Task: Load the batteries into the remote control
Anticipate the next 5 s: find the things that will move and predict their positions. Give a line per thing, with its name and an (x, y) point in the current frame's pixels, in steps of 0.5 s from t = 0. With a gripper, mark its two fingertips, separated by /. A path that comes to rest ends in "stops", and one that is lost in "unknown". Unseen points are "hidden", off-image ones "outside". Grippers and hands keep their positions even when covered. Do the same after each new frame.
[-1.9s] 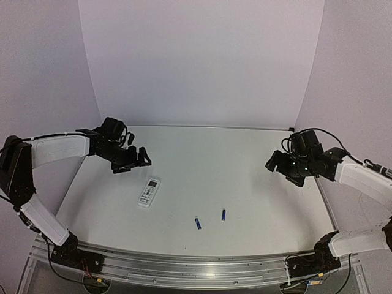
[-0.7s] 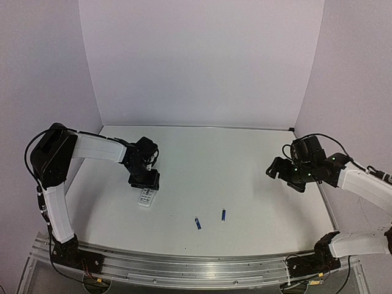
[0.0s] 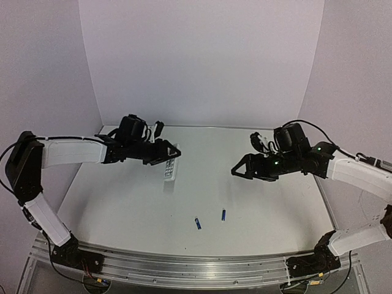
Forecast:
white remote control: (172, 162) (181, 132) (184, 130) (181, 141) (193, 149) (193, 151) (189, 153) (183, 157) (183, 172) (186, 175) (188, 176)
white battery cover: hidden hidden hidden hidden (197, 154) (196, 157) (192, 158) (187, 162) (187, 177) (189, 180) (191, 180)
robot's left gripper: (170, 157)/(179, 154) (182, 123)/(183, 120) (185, 122)/(185, 119) (169, 123)/(177, 114) (164, 140)/(183, 130) (176, 147)/(192, 139) (185, 144)/(192, 141) (184, 148)/(186, 146) (185, 162)/(187, 160) (189, 174)/(191, 171) (191, 171)/(193, 168)
robot's right gripper: (232, 171)/(249, 174) (191, 152)/(197, 152) (178, 141)/(180, 142) (176, 153)/(180, 154) (192, 159)/(200, 156) (190, 162)/(199, 158) (186, 163)/(194, 159) (192, 175)/(205, 164) (207, 184)/(212, 162) (198, 186)/(203, 166) (194, 188)/(199, 168)

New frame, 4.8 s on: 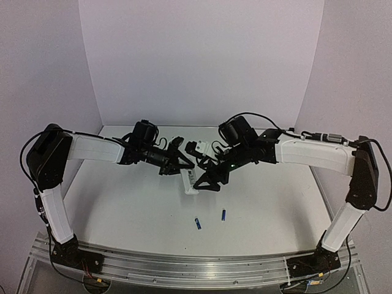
robot's right gripper: (195, 186)/(200, 167) (193, 187)/(198, 167) (192, 186)/(197, 167) (192, 186)/(197, 166) (192, 186)/(195, 165) (191, 184)/(196, 163) (191, 184)/(196, 164) (191, 182)/(197, 162) (192, 182)/(198, 161) (192, 180)/(198, 159) (192, 178)/(199, 158)

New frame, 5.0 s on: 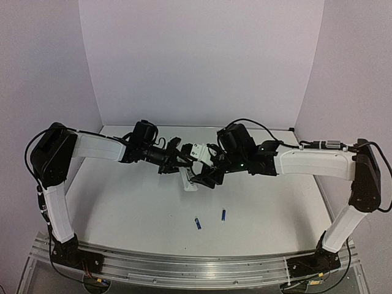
white remote control: (187, 173) (187, 173) (187, 173) (186, 175) (185, 173) (180, 182) (176, 191) (171, 193) (160, 183) (156, 178) (156, 177)
white battery cover: (190, 178) (190, 177) (190, 177) (189, 178) (210, 211) (214, 226) (217, 238) stops
robot's left gripper: (190, 169)/(192, 166) (190, 168)/(192, 165) (190, 168)/(192, 165) (188, 170)/(190, 167) (189, 167)/(190, 164) (183, 173)/(185, 170) (178, 183)/(180, 181) (173, 188)/(176, 186) (156, 174)/(159, 171) (152, 168)/(155, 166) (151, 167)/(154, 165)
robot's right gripper: (192, 178)/(199, 157) (192, 178)/(198, 157) (192, 179)/(198, 157) (193, 178)/(199, 155) (192, 180)/(200, 157) (195, 168)/(208, 151) (225, 166)/(244, 164) (215, 190)/(231, 182) (200, 222)/(212, 209) (196, 230)/(205, 220) (200, 226)/(202, 224)

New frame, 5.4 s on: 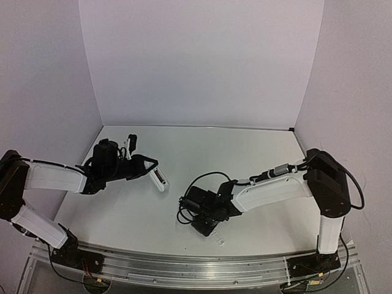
white remote control: (156, 176) (165, 166) (167, 163) (168, 162) (168, 162) (169, 163) (169, 164) (171, 164) (171, 163) (170, 165) (168, 167)
blue battery: hidden (196, 193) (181, 176) (176, 179) (176, 176) (176, 174) (175, 173) (175, 171) (174, 169) (173, 171) (171, 173)
robot's left gripper: (153, 165)/(156, 163) (166, 153)/(167, 154) (168, 151)/(170, 153) (169, 150)/(170, 151) (169, 151)/(171, 152) (170, 151)/(171, 153) (171, 152)/(172, 154) (172, 154)/(174, 154) (171, 153)/(173, 153) (170, 156)/(172, 156) (168, 159)/(170, 158)
robot's right gripper: (202, 223)/(203, 222) (200, 195)/(201, 195) (186, 180)/(187, 179) (181, 183)/(182, 183) (182, 182)/(182, 181) (183, 178)/(183, 177) (180, 176)/(181, 176) (180, 174)/(181, 174) (178, 172)/(178, 172) (177, 173)/(178, 172) (174, 175)/(175, 175)

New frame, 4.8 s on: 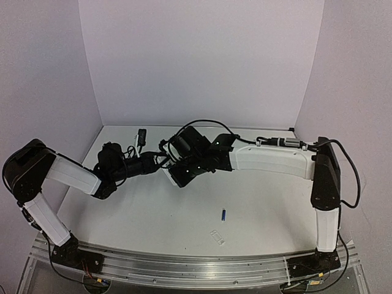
white remote control: (168, 167) (168, 168) (168, 168) (169, 168) (171, 167) (172, 166) (174, 168) (175, 170) (176, 171) (175, 170) (174, 169)
robot's left gripper: (169, 158)/(170, 157) (168, 159)/(169, 158) (167, 158)/(169, 158) (167, 160)/(168, 159) (167, 161)/(169, 159) (169, 155)/(170, 154) (174, 159)/(174, 158) stops
robot's right gripper: (175, 174)/(176, 173) (173, 177)/(174, 177) (172, 176)/(174, 175) (167, 170)/(169, 169) (168, 169)/(171, 167) (166, 165)/(173, 161) (180, 168)/(186, 162) (186, 181)/(191, 174) (185, 179)/(191, 172) (184, 179)/(189, 172) (182, 178)/(188, 171)

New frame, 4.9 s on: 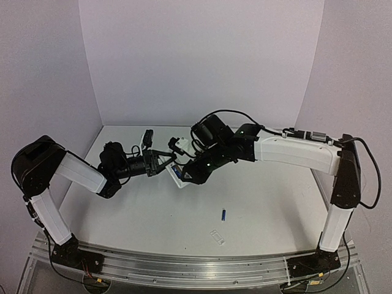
white remote control: (174, 168) (172, 171) (172, 175) (169, 169) (168, 173) (167, 176) (166, 179) (165, 180) (165, 181) (165, 178) (165, 173)
blue battery: (176, 173) (175, 174) (175, 179) (172, 174) (169, 178) (168, 182) (167, 185) (166, 186) (165, 187) (166, 183) (166, 178)
blue battery: (224, 215) (224, 215) (224, 215) (224, 215) (224, 215) (224, 215) (224, 215) (224, 215) (224, 215) (208, 200) (186, 180)
robot's left gripper: (175, 159)/(176, 157) (172, 160)/(173, 159) (173, 167)/(174, 165) (169, 158)/(170, 157) (166, 161)/(168, 160) (168, 165)/(170, 165) (169, 167)/(170, 168) (168, 168)/(169, 169) (167, 170)/(169, 170) (165, 168)/(167, 169) (166, 162)/(167, 161)
robot's right gripper: (182, 178)/(188, 170) (177, 177)/(182, 171) (170, 174)/(177, 167) (196, 167)/(206, 161) (224, 200)/(234, 198) (224, 202)/(233, 202) (222, 201)/(228, 201) (222, 206)/(228, 206) (222, 211)/(226, 211) (223, 210)/(225, 210) (191, 174)/(192, 173)

